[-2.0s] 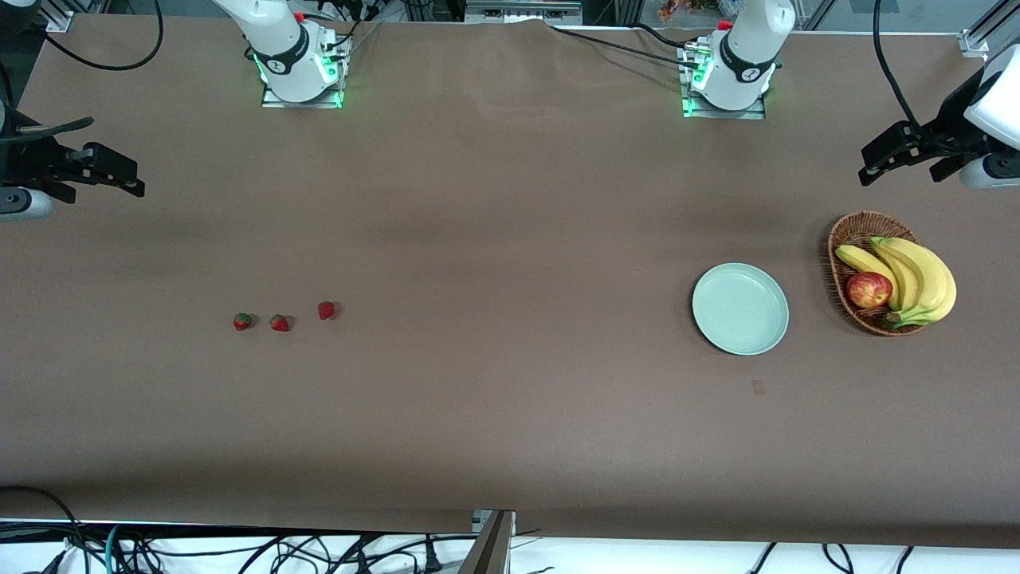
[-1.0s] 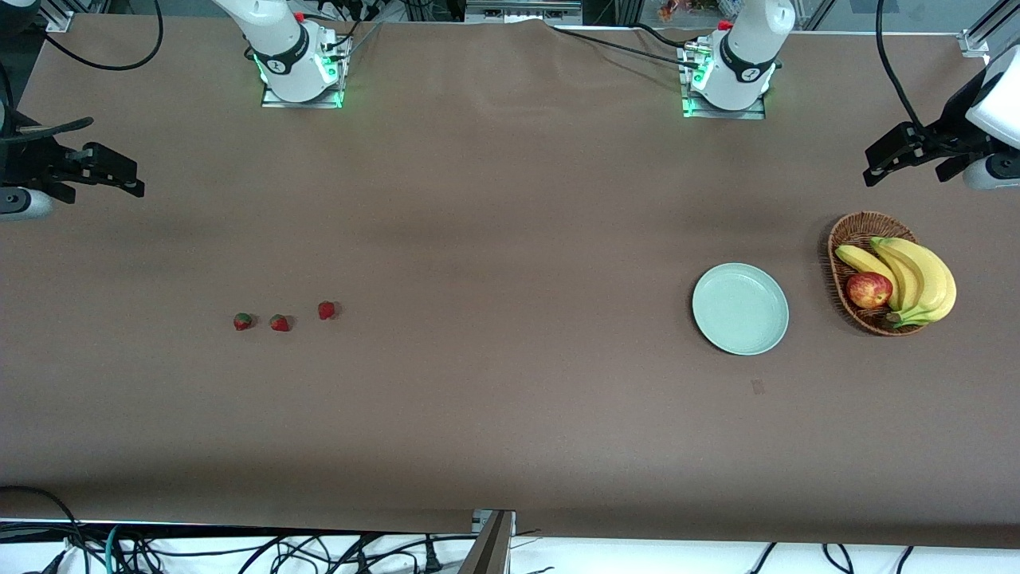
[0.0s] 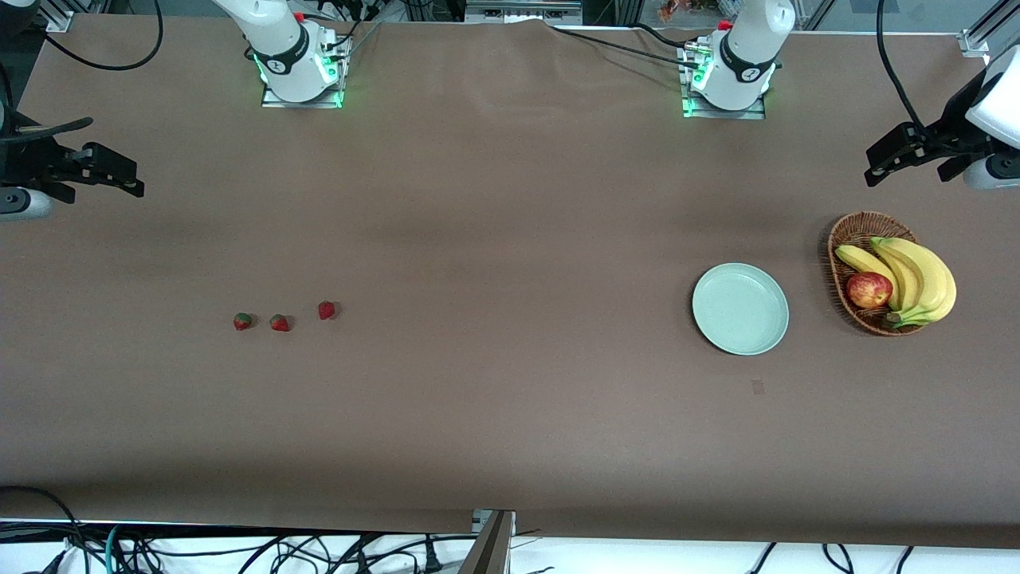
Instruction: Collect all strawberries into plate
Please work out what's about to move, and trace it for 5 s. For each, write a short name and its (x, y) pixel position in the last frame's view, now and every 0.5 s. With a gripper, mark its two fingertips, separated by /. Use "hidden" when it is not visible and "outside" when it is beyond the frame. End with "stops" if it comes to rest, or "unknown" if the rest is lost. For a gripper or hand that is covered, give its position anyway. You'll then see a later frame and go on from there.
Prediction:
robot's right gripper: (76, 197)/(139, 192) (77, 197)/(140, 192) (82, 203)/(144, 197) (103, 233)/(161, 227) (134, 257)/(189, 249) (223, 300)/(274, 293) (257, 313)/(303, 309) (280, 320)/(323, 317) (297, 315)/(338, 312) (301, 309)/(341, 307) (308, 308)/(342, 306)

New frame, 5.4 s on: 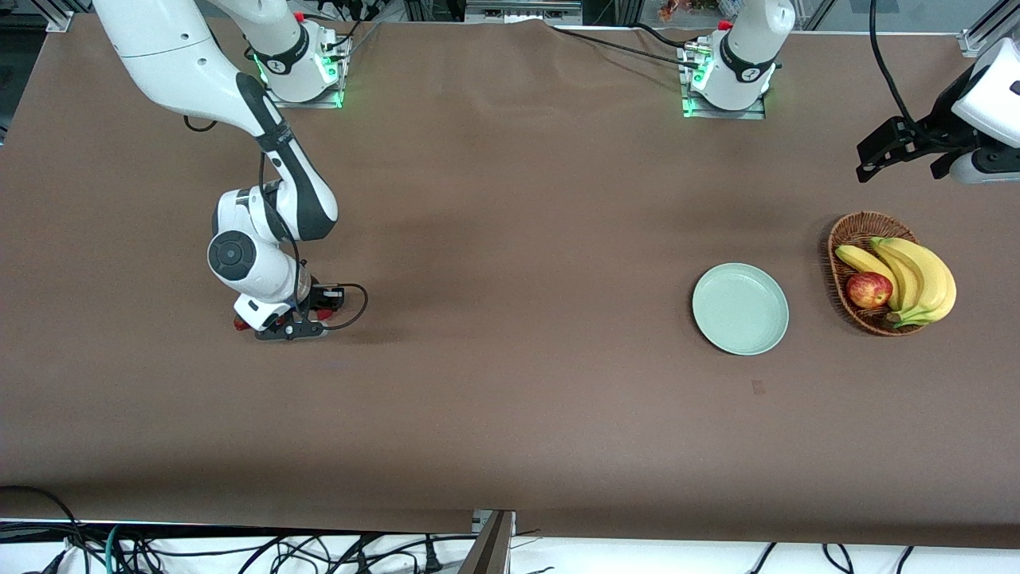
red strawberry: (327, 311) (341, 314) (434, 296) hidden hidden hidden (543, 262) stops
robot's left gripper: (861, 176)/(930, 172) (862, 175)/(930, 171) (862, 175)/(931, 171) (862, 175)/(931, 171) (862, 175)/(931, 171) (862, 175)/(931, 171) (864, 175)/(933, 171) (851, 169)/(920, 169) (751, 177)/(804, 189) (646, 208)/(697, 224) (633, 219)/(682, 239)
robot's right gripper: (319, 309)/(333, 308) (331, 312)/(345, 311) (423, 300)/(437, 301) (510, 270)/(523, 272) (537, 260)/(550, 262) (538, 264)/(571, 267) (492, 296)/(535, 301) (390, 325)/(436, 326) (314, 332)/(360, 335) (262, 338)/(307, 338) (250, 337)/(294, 336)

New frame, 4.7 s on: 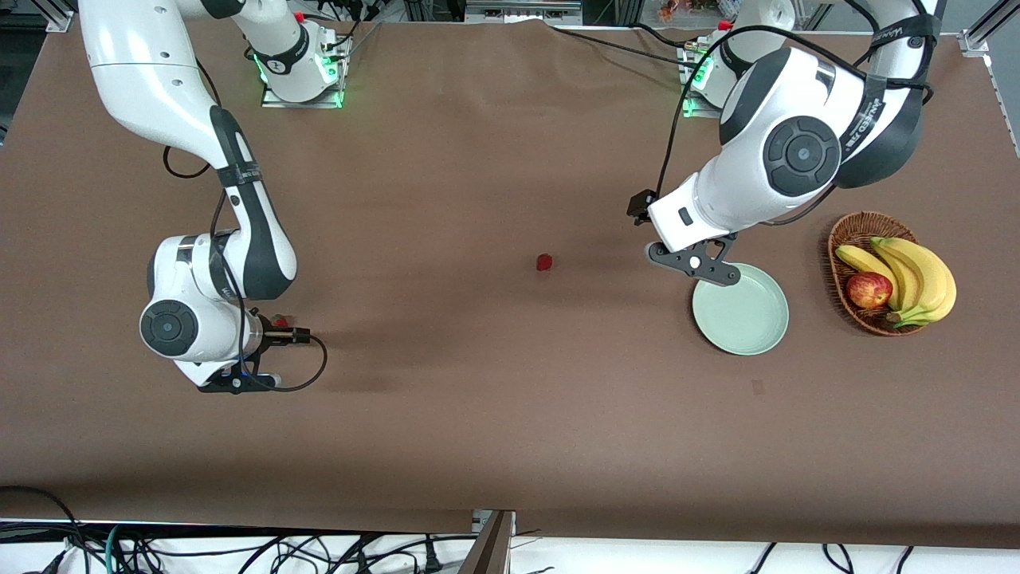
red strawberry: (280, 324) hidden hidden hidden hidden hidden hidden (297, 338) (349, 332) hidden hidden
robot's left gripper: (639, 219)/(690, 236) (612, 228)/(662, 243) (540, 258)/(584, 260) (535, 267)/(576, 267) (521, 256)/(562, 258) (528, 260)/(555, 262) (541, 263)/(554, 264) (647, 285)/(662, 288) (730, 292)/(745, 298) (724, 290)/(760, 306) (703, 287)/(745, 305)
robot's right gripper: (254, 338)/(299, 338) (249, 335)/(293, 334) (258, 329)/(300, 327) (264, 325)/(300, 324) (267, 324)/(298, 322) (270, 323)/(286, 322) (268, 328)/(282, 327) (286, 341)/(302, 338) (371, 326)/(388, 323) (482, 299)/(498, 299) (535, 273)/(550, 273)

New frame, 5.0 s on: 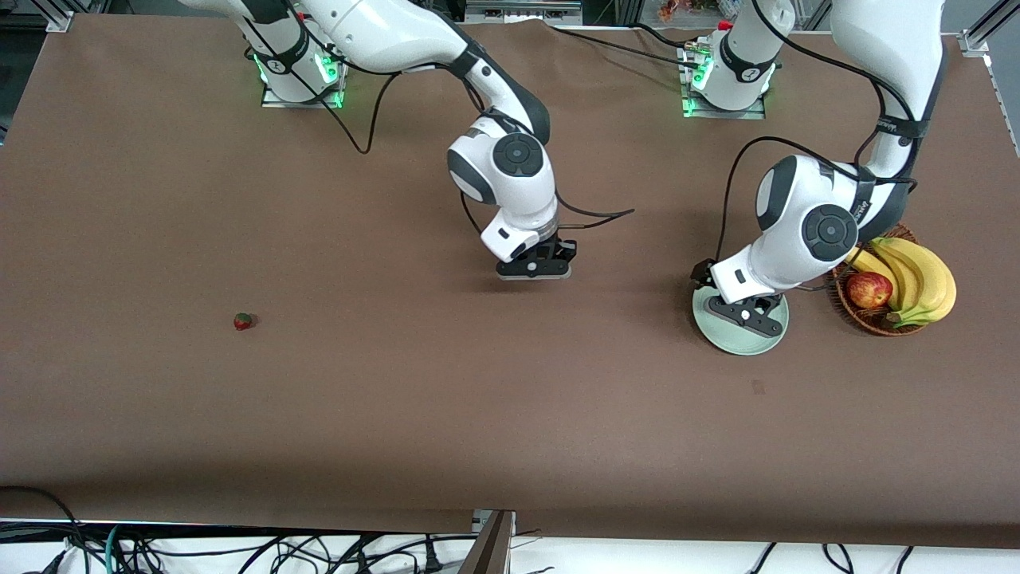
robot's left gripper: (700, 286)/(742, 304) (663, 277)/(704, 294) (639, 272)/(681, 284) (589, 257)/(631, 259) (535, 249)/(575, 248) (530, 253)/(567, 252) (542, 258)/(564, 257) (556, 258)/(569, 258) (634, 274)/(649, 275) (722, 286)/(736, 292) (759, 299)/(777, 306)
robot's right gripper: (537, 272)/(552, 271) (549, 261)/(563, 260) (529, 281)/(571, 279) (443, 320)/(491, 319) (345, 352)/(394, 350) (257, 360)/(307, 355) (222, 352)/(269, 347) (218, 334)/(263, 332) (225, 326)/(268, 324) (218, 323)/(260, 320) (230, 320)/(253, 318)

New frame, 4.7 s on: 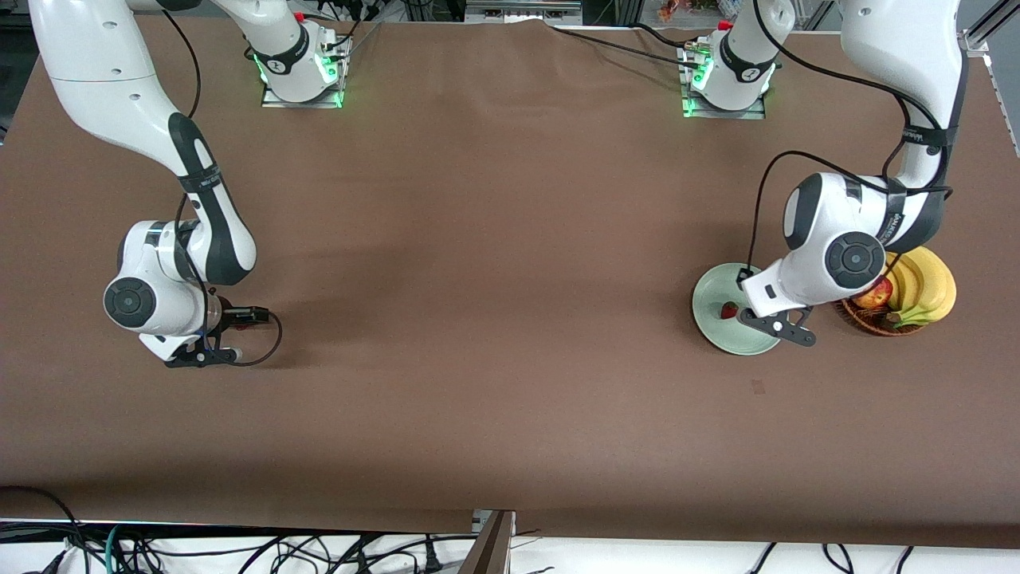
red strawberry with green top: hidden hidden (276, 340) (371, 319) hidden hidden hidden (543, 271) (543, 271) hidden hidden
robot's left gripper: (749, 292)/(764, 298) (754, 299)/(786, 311) (729, 281)/(775, 299) (698, 274)/(745, 288) (696, 274)/(742, 287) (678, 270)/(725, 282) (669, 271)/(715, 281) (644, 276)/(690, 285) (563, 271)/(606, 272) (521, 275)/(562, 275) (524, 274)/(556, 274)
robot's right gripper: (220, 321)/(260, 319) (234, 320)/(249, 319) (240, 340)/(256, 337) (358, 322)/(375, 321) (505, 279)/(520, 281) (537, 271)/(551, 271) (518, 281)/(557, 281) (409, 310)/(459, 303) (276, 321)/(331, 308) (140, 278)/(205, 268) (56, 233)/(124, 229)

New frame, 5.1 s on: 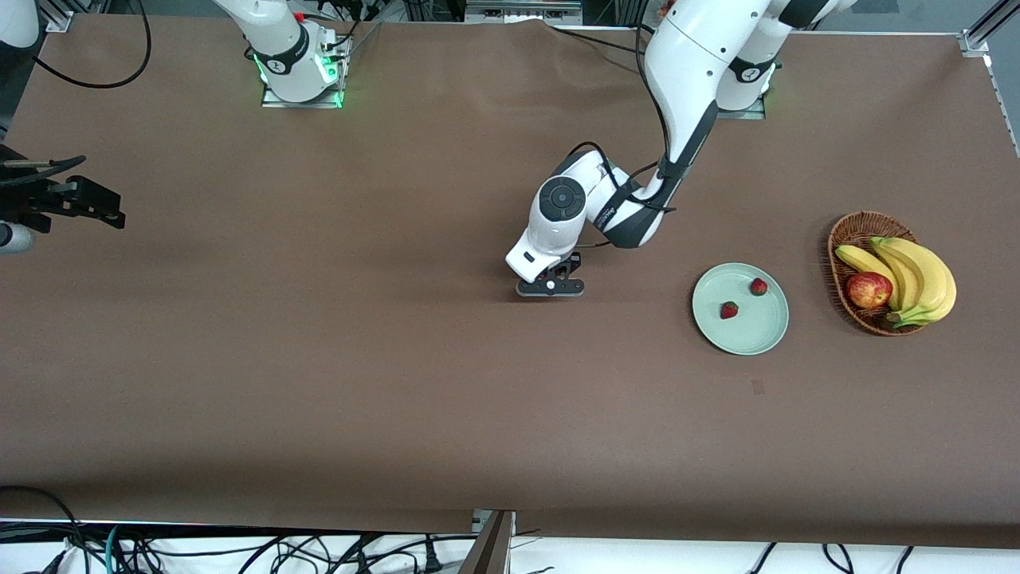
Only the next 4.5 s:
robot's left gripper: (528, 274)/(553, 274) (546, 274)/(561, 273) (611, 289)/(627, 291) (678, 291)/(694, 295) (711, 290)/(726, 295) (712, 284)/(737, 290) (712, 266)/(754, 277) (764, 216)/(820, 228) (813, 167)/(880, 179) (841, 168)/(909, 176)
robot's right gripper: (53, 227)/(121, 223) (69, 221)/(136, 216) (53, 203)/(122, 198) (65, 195)/(131, 194) stops

